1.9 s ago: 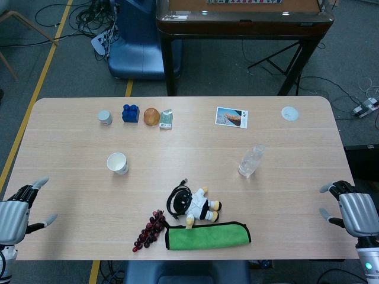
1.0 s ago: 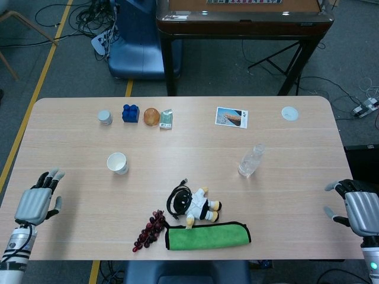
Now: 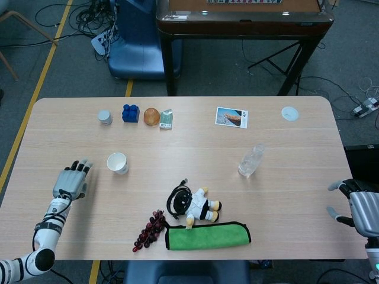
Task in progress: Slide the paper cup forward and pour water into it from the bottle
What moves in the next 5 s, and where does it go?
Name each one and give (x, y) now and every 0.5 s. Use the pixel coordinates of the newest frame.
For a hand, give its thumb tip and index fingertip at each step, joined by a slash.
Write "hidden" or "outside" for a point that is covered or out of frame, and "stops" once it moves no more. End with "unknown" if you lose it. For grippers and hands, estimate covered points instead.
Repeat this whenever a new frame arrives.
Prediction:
white paper cup: (118, 163) (119, 163) (125, 163) (138, 162) (151, 159) (158, 157) (164, 155) (172, 154) (176, 153) stops
left robot hand: (86, 184)/(92, 163) (96, 183)/(101, 163) (107, 181)/(113, 162) (121, 181)/(127, 162) (134, 180)/(142, 161) (140, 176)/(148, 158) (146, 175)/(155, 156) (153, 175)/(163, 157) (154, 174)/(164, 156) (146, 167)/(153, 149) (151, 167)/(159, 149)

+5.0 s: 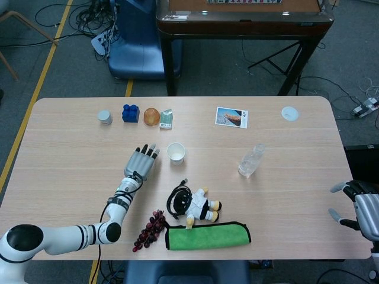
white paper cup: (176, 153) (176, 153) (180, 154) (187, 153) (190, 153) stops
left robot hand: (151, 167)/(159, 149) (158, 170)/(166, 153) (162, 173)/(171, 155) (171, 175)/(180, 158) (171, 176)/(181, 158) (154, 178)/(165, 158) (125, 189)/(134, 163) (93, 206)/(99, 176) (72, 217)/(75, 187) (68, 219)/(71, 188) (69, 220)/(72, 189)
right robot hand: (329, 209)/(331, 191) (329, 209)/(331, 191) (329, 209)/(331, 192) (329, 209)/(331, 192) (329, 210)/(330, 192) (329, 212)/(330, 194) (326, 210)/(327, 193) (313, 204)/(315, 184) (296, 194)/(301, 161) (284, 180)/(291, 147) (265, 174)/(271, 142)

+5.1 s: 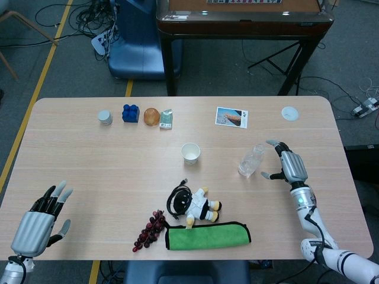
clear plastic bottle: (251, 161) (251, 161) (250, 161) (246, 163) (243, 162) (243, 153) (240, 142) (234, 136) (226, 135) (221, 134) (220, 133)
left robot hand: (69, 220)/(72, 189) (70, 221)/(73, 190) (70, 221)/(73, 191) (70, 221)/(74, 192) (70, 221)/(75, 196) (70, 222)/(75, 196) (70, 222)/(75, 197) (67, 221)/(73, 197) stops
right robot hand: (261, 173)/(266, 141) (254, 172)/(258, 141) (248, 173)/(250, 143) (242, 173)/(243, 147) (238, 172)/(243, 150) (237, 163)/(240, 140) (236, 153)/(237, 129) (235, 147)/(232, 123) (229, 147)/(222, 123) (223, 145)/(216, 123) (219, 144)/(212, 124)

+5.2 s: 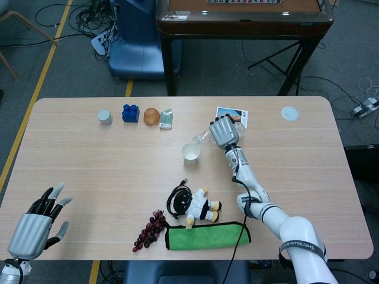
clear plastic bottle: (220, 133) (221, 131) (223, 129) (224, 128) (223, 127) (223, 127) (223, 127) (220, 134) (217, 139) (220, 146) (227, 156)
right robot hand: (219, 144)/(211, 124) (218, 142)/(209, 125) (218, 141)/(210, 124) (218, 141)/(210, 123) (217, 140)/(209, 122) (217, 140)/(209, 122) (218, 141)/(210, 122) (219, 146)/(211, 125) (217, 149)/(213, 126) (218, 155)/(219, 132) (223, 165)/(228, 143)

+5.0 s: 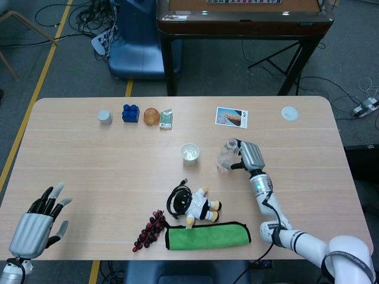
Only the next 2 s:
left robot hand: (67, 221)/(72, 199) (67, 221)/(72, 199) (67, 221)/(73, 199) (72, 220)/(78, 199) (68, 214)/(72, 186)
right robot hand: (223, 165)/(228, 143) (225, 170)/(231, 146) (231, 170)/(233, 137) (259, 172)/(260, 136) (300, 196)/(302, 157)

